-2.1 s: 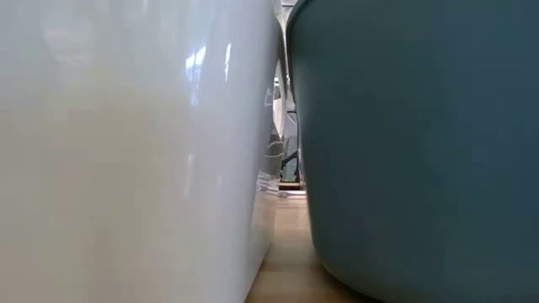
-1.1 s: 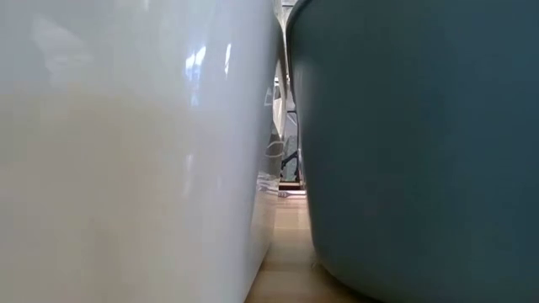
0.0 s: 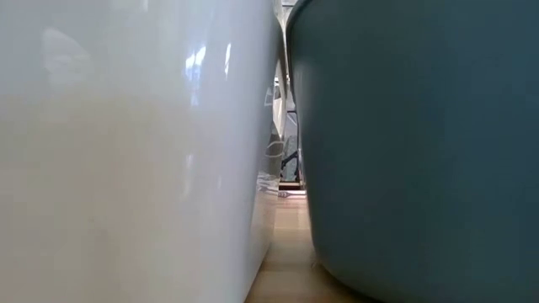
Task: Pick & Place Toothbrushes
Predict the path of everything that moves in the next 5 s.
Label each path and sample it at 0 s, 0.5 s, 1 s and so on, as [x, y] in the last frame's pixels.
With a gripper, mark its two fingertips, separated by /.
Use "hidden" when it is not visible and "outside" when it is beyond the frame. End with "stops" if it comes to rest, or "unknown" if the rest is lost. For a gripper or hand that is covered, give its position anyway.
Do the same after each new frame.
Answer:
black robot gripper: outside outside outside outside outside outside outside outside outside [298, 141]/[291, 136] [299, 157]/[288, 151]

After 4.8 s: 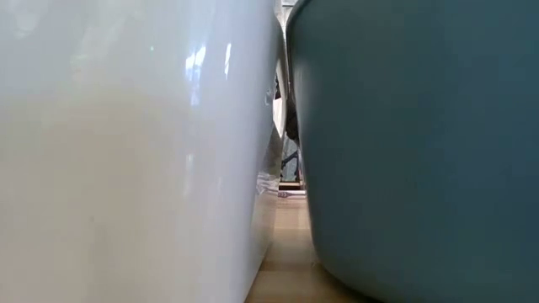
black robot gripper: [299, 145]/[291, 138] [300, 176]/[284, 171] outside outside outside outside outside outside outside outside outside

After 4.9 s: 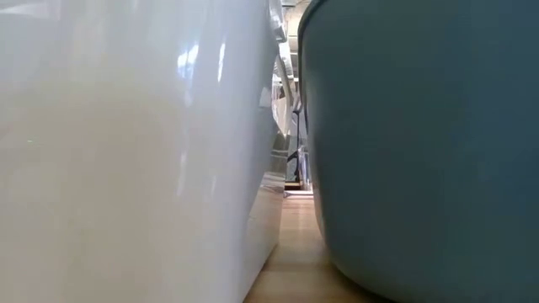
pink and white toothbrush: [290, 194] [290, 194] [290, 194] [290, 194] [290, 194] [290, 194] [290, 194] [289, 187] [287, 170] [287, 154] [290, 142]
black robot gripper: outside outside outside [308, 120]/[300, 115] [310, 169]/[301, 166] [307, 194]/[297, 190] [301, 200]/[293, 194] [296, 193]/[290, 189] [284, 174]/[279, 170] [279, 157]/[276, 154] [286, 145]/[283, 142]

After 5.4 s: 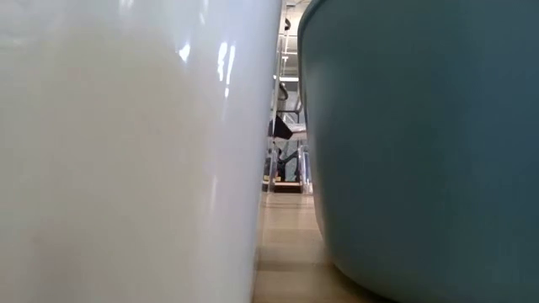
pink and white toothbrush: [291, 132] [292, 126] [291, 110] [289, 92] hidden hidden hidden hidden hidden hidden hidden

